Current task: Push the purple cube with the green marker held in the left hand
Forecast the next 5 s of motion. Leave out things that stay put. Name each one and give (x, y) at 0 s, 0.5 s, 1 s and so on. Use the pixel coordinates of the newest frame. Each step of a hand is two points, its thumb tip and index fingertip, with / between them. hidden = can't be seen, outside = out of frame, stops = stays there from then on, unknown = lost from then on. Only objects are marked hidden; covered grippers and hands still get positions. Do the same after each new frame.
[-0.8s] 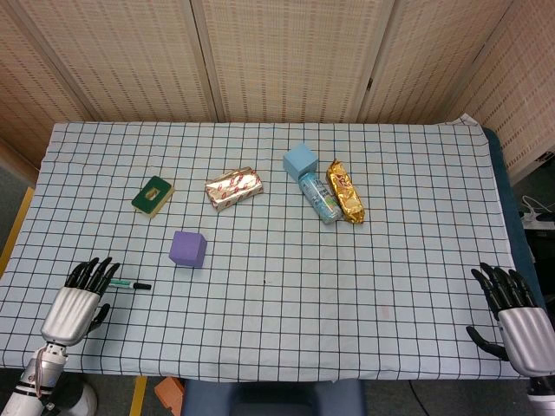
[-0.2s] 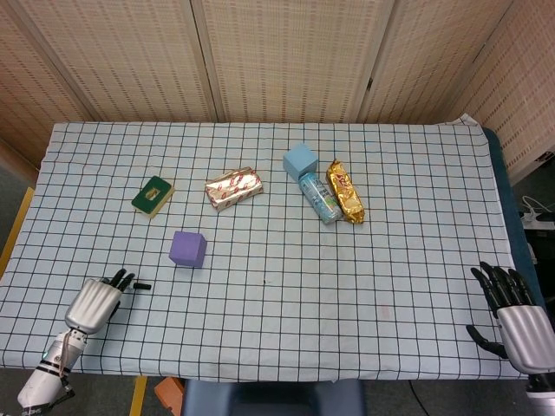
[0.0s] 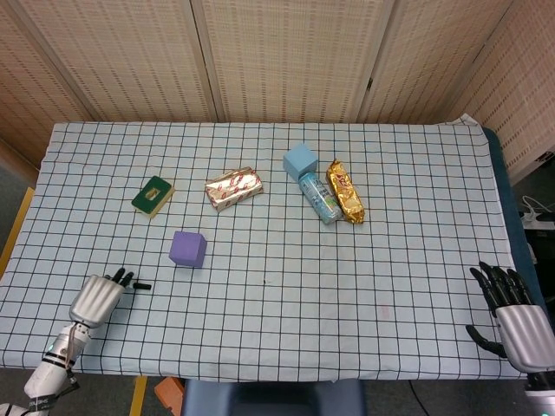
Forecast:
purple cube: (188, 249) (188, 249) (188, 249) (188, 249) (188, 249) (196, 249) (207, 251) (237, 263) (269, 277) (294, 290) (313, 302)
green marker: (123, 283) (121, 285) (117, 285) (111, 267) (132, 252) (147, 246) (166, 243) (195, 251) (228, 264) (253, 275) (271, 286)
left robot hand: (120, 293)/(133, 274) (120, 289)/(128, 276) (117, 289)/(125, 276) (108, 272)/(114, 257) (129, 258)/(137, 243) (146, 253)/(154, 237) (165, 249)/(174, 234) (195, 257)/(206, 244) (226, 270)/(237, 257) (252, 281)/(264, 269) (271, 292)/(283, 281)
right robot hand: (467, 326)/(471, 269) (466, 328)/(469, 270) (465, 328)/(468, 270) (465, 328)/(467, 270) (467, 328)/(470, 270) (470, 327)/(474, 269) (473, 327)/(479, 268) (474, 328)/(480, 269) (474, 331)/(478, 271) (476, 332)/(481, 271) (479, 336)/(484, 275)

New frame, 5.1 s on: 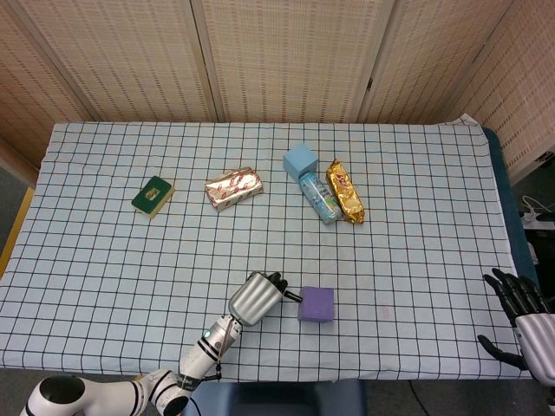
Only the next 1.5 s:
green marker: (275, 289) (204, 268) (153, 279) (161, 287)
left robot hand: (274, 295)/(286, 283) (203, 274)/(211, 259) (149, 284)/(155, 265) (145, 290)/(155, 263)
right robot hand: (480, 337)/(484, 276) (468, 332)/(472, 272) (451, 328)/(450, 270) (453, 327)/(454, 269)

